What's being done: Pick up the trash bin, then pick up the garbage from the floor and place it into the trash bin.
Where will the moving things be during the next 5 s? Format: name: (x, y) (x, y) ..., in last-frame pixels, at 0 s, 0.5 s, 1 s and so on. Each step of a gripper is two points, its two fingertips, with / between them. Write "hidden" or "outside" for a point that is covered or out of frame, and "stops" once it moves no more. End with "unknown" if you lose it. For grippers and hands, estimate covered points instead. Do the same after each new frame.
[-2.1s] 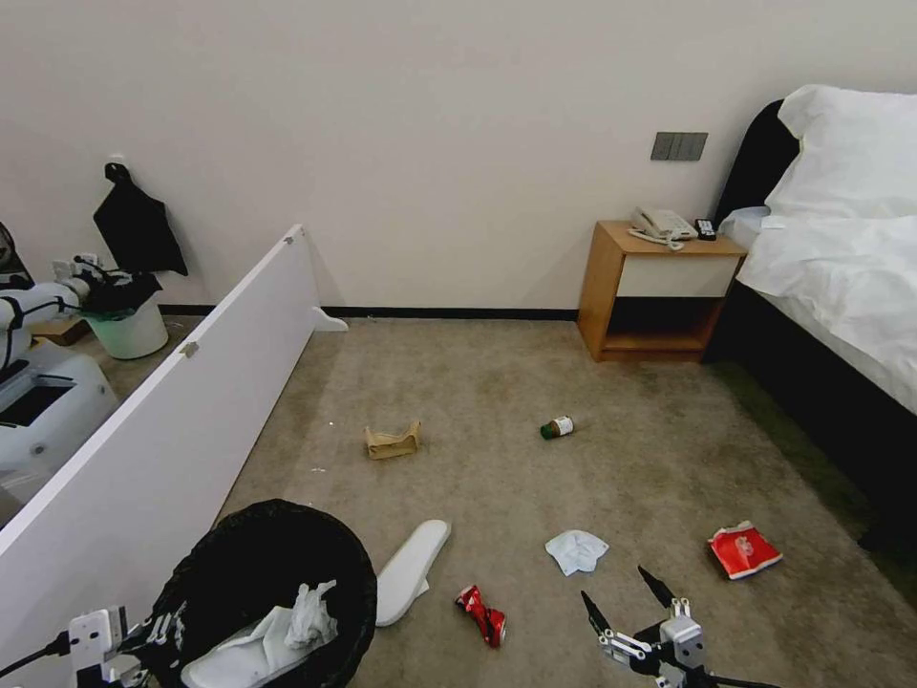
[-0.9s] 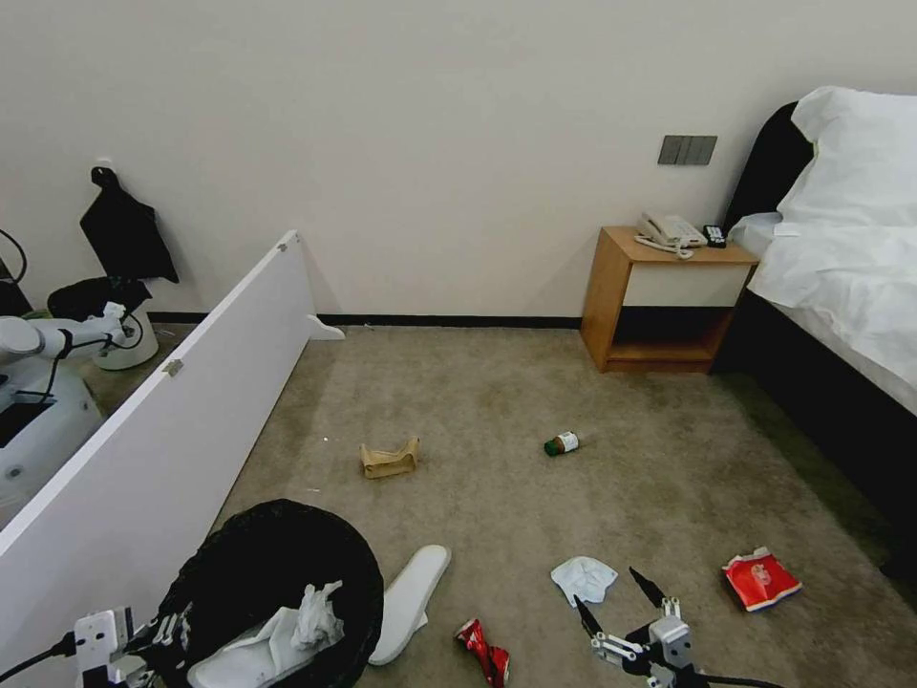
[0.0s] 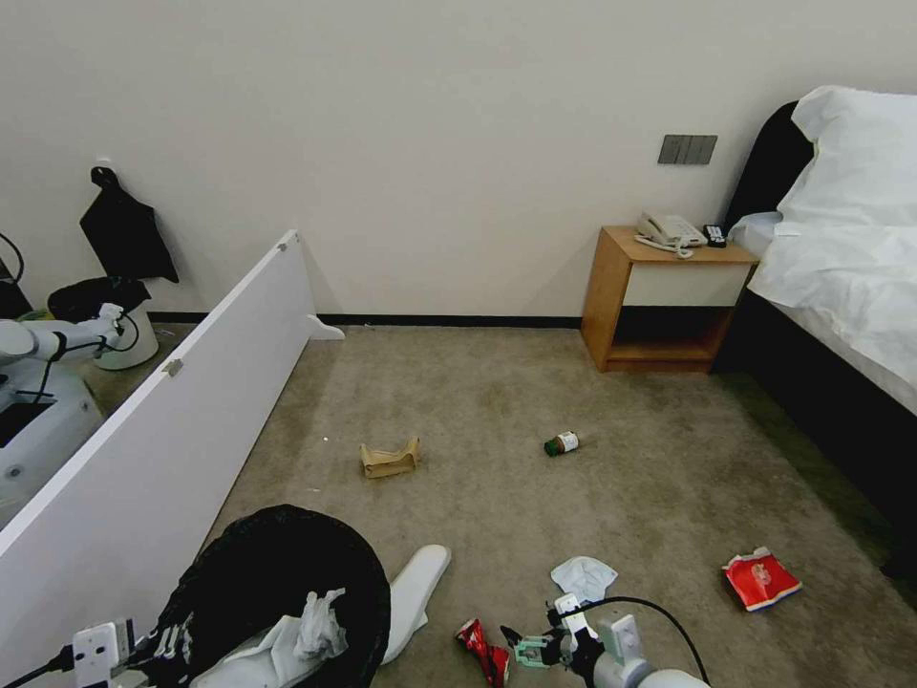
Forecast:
trash bin with black liner: (274, 608) (278, 609) (278, 609) (280, 610) (281, 611) (282, 611) (282, 611) (301, 612) (305, 616) (290, 605) (275, 601)
crushed red can: (484, 652) (484, 652) (484, 652) (484, 652) (484, 652) (487, 652) (493, 651) (514, 616) (526, 473) (405, 376) (258, 384)
robot's left gripper: (191, 605)/(195, 604) (199, 604)/(203, 603) (200, 604)/(203, 603) (199, 606)/(203, 605) (200, 605)/(204, 604) (202, 606)/(206, 605) (202, 605)/(206, 604) (222, 603)/(226, 602) (228, 606)/(232, 605) (214, 595)/(218, 594) (201, 589)/(205, 588)
robot's right gripper: (550, 608)/(504, 631) (537, 609)/(494, 637) (495, 614)/(454, 644) (495, 625)/(454, 655) (507, 630)/(466, 659) (494, 640)/(472, 655) (493, 649)/(484, 655) (517, 603)/(508, 608) (519, 456)/(509, 461) (407, 346)/(400, 356) (231, 346)/(223, 362)

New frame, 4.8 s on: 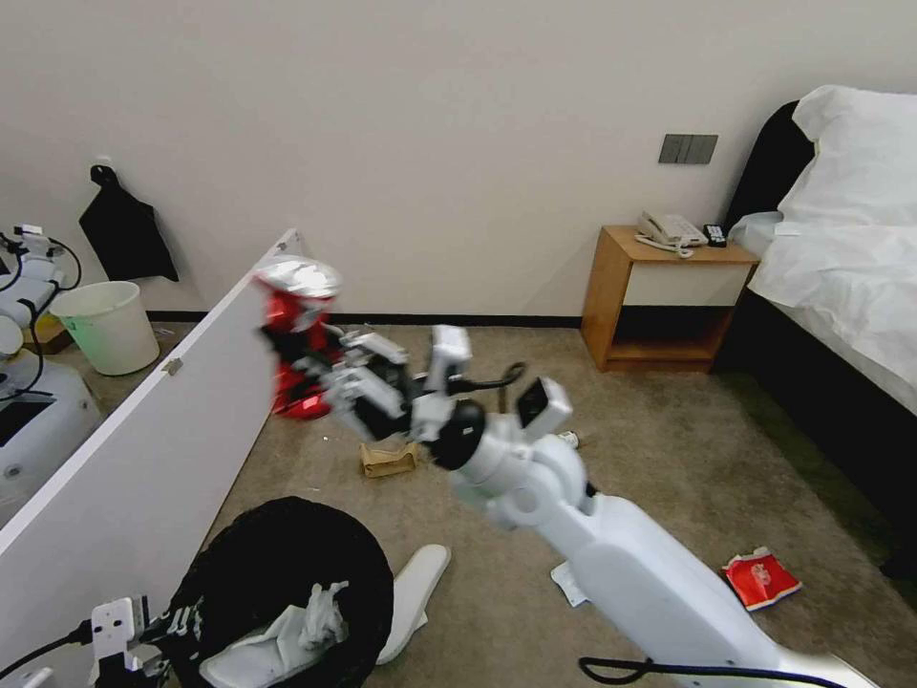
trash bin with black liner: (278, 601) (271, 601) (271, 603) (272, 604) (273, 606) (276, 608) (279, 610) (276, 614) (262, 623) (249, 631) (238, 634)
crushed red can: (299, 340) (196, 450) (224, 476) (251, 502) (274, 517) (296, 560) (318, 612) (326, 647) (314, 655) (301, 663) (292, 664)
robot's left gripper: (202, 591)/(205, 590) (194, 589)/(198, 588) (184, 591)/(187, 589) (194, 595)/(197, 593) (196, 595)/(200, 594) (198, 595)/(202, 593) (203, 597)/(207, 596) (205, 600)/(209, 599) (194, 602)/(197, 600) (175, 633)/(179, 631) (152, 635)/(156, 634)
robot's right gripper: (288, 324)/(281, 338) (173, 442)/(165, 464) (232, 479)/(226, 499) (238, 500)/(232, 520) (256, 511)/(251, 530) (267, 497)/(252, 554) (274, 483)/(252, 576) (296, 452)/(268, 533) (444, 422)/(404, 450) (574, 502)/(522, 516) (567, 536)/(516, 555)

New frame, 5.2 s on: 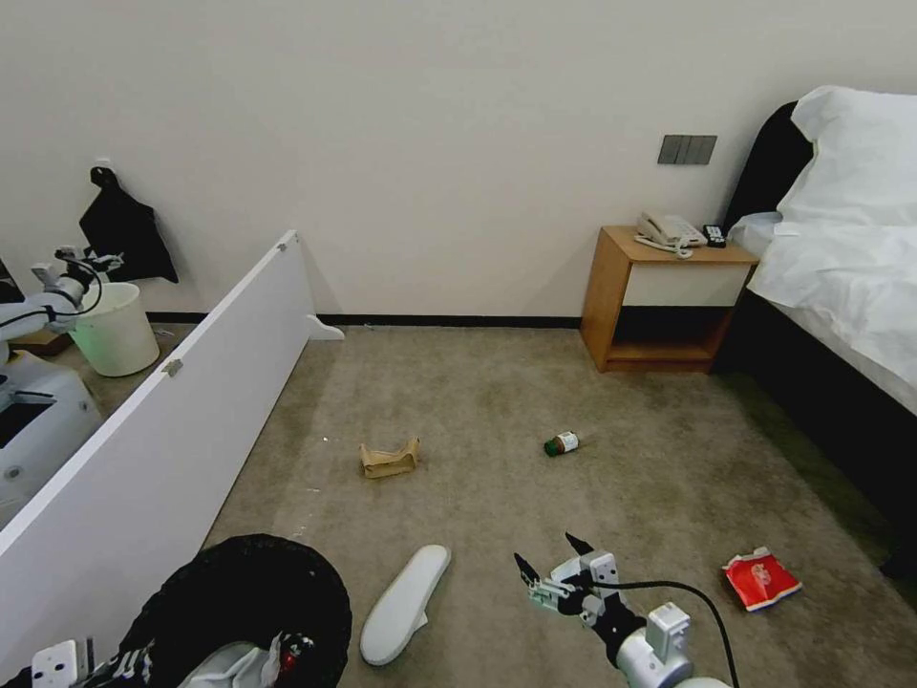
crushed red can: (289, 662) (295, 648) (294, 649) (293, 650) (295, 650) stops
white slipper: (405, 605) (405, 605) (428, 603) (450, 601) (501, 606) (546, 613) stops
robot's left gripper: (154, 635)/(157, 633) (161, 620)/(165, 619) stops
robot's right gripper: (569, 540)/(518, 560) (589, 558)/(537, 577) (590, 562)/(538, 582) (589, 561)/(537, 581) (587, 559)/(536, 580) (585, 562)/(533, 583) (602, 577)/(550, 594) (610, 598)/(557, 607) (603, 630)/(556, 617) (614, 638)/(570, 615) (585, 619)/(547, 593)

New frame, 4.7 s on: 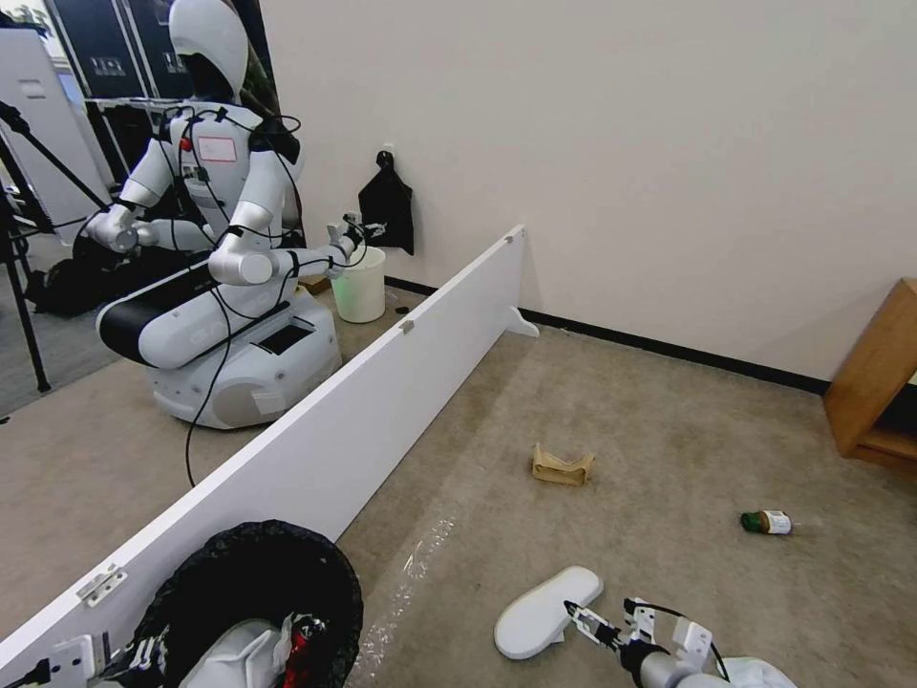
trash bin with black liner: (248, 621) (245, 622) (246, 623) (247, 619) (248, 618) (247, 619) (247, 619) (252, 619) (256, 619) (290, 619) (332, 619)
crushed red can: (302, 648) (299, 649) (300, 650) (301, 646) (301, 645) (300, 646) (300, 647) (304, 647) (308, 648) (335, 652) (370, 658)
white slipper: (547, 613) (545, 613) (545, 615) (546, 613) (546, 613) (545, 613) (546, 613) (553, 611) (560, 609) (601, 568) (585, 470)
robot's left gripper: (167, 618)/(171, 617) (164, 621)/(168, 620) (162, 624)/(166, 623) (166, 616)/(169, 615) (166, 616)/(170, 615) (164, 619)/(168, 618) (164, 619)/(168, 618) (167, 620)/(171, 618) (171, 617)/(175, 615) (215, 607)/(218, 606) (274, 592)/(278, 592)
robot's right gripper: (608, 631)/(566, 606) (572, 609)/(535, 583) (572, 607)/(535, 582) (599, 608)/(559, 584) (599, 613)/(559, 588) (585, 620)/(547, 594) (580, 614)/(546, 591) (567, 601)/(556, 594) (568, 597)/(568, 597) (610, 566)/(609, 566) (603, 450)/(602, 450)

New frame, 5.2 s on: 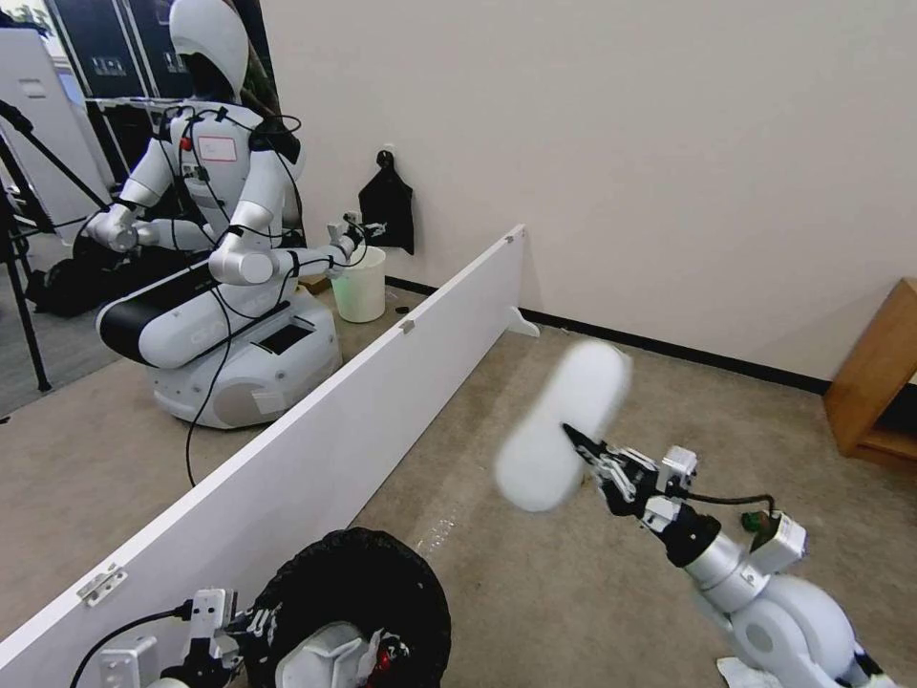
trash bin with black liner: (348, 619) (361, 621) (370, 624) (374, 628) (379, 628) (384, 628) (390, 628) (391, 628) (386, 629) (385, 634) (371, 631)
crushed red can: (384, 661) (400, 664) (414, 669) (422, 672) (429, 672) (436, 672) (440, 674) (441, 672) (433, 671) (431, 677) (413, 667)
white slipper: (563, 426) (464, 447) (401, 489) (394, 555) (388, 612) (382, 669) (386, 682) (387, 681) (382, 681) (381, 684) (368, 678)
robot's left gripper: (282, 596)/(285, 596) (293, 595)/(297, 595) (304, 601)/(307, 601) (304, 606)/(307, 605) (306, 603)/(309, 603) (311, 606)/(314, 605) (321, 610)/(324, 609) (316, 610)/(319, 609) (310, 605)/(313, 605) (314, 619)/(317, 619) (302, 616)/(305, 616)
robot's right gripper: (566, 429)/(566, 429) (459, 436)/(459, 437) (410, 521)/(410, 522) (415, 571)/(415, 573) (419, 584)/(419, 586) (413, 574)/(418, 614) (416, 549)/(428, 645) (495, 435)/(476, 496) (668, 447)/(614, 463) (758, 534)/(688, 535) (753, 549)/(684, 552)

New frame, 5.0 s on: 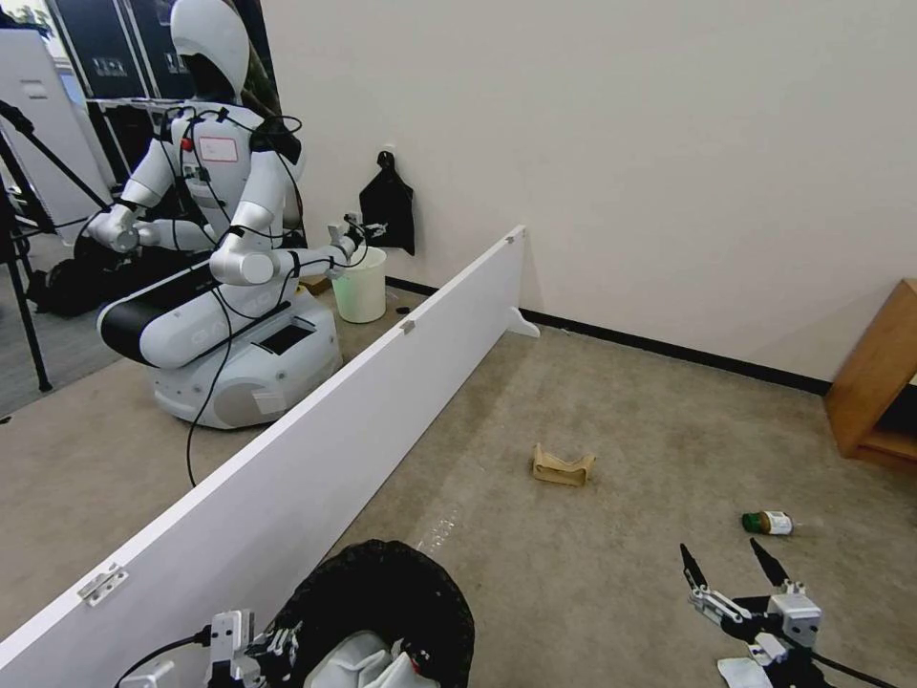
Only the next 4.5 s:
trash bin with black liner: (371, 631) (367, 619) (366, 613) (365, 606) (364, 599) (366, 600) (367, 602) (364, 601) (360, 600) (355, 598)
crushed red can: (413, 667) (408, 652) (408, 643) (408, 634) (408, 625) (411, 626) (411, 626) (409, 625) (405, 622) (400, 619)
white slipper: (368, 678) (364, 672) (362, 666) (360, 660) (358, 654) (360, 656) (361, 658) (359, 658) (355, 657) (351, 655)
robot's left gripper: (302, 616)/(305, 616) (298, 608)/(301, 608) (294, 591)/(296, 591) (288, 576)/(291, 575) (292, 578)/(295, 578) (294, 580)/(297, 579) (295, 581)/(298, 581) (294, 582)/(297, 581) (288, 581)/(291, 580) (281, 580)/(284, 579)
robot's right gripper: (753, 549)/(684, 552) (742, 561)/(674, 568) (738, 566)/(671, 573) (727, 566)/(660, 575) (721, 569)/(654, 579) (722, 569)/(655, 580) (721, 569)/(655, 580) (729, 581)/(662, 591) (719, 581)/(653, 593) (705, 613)/(641, 625)

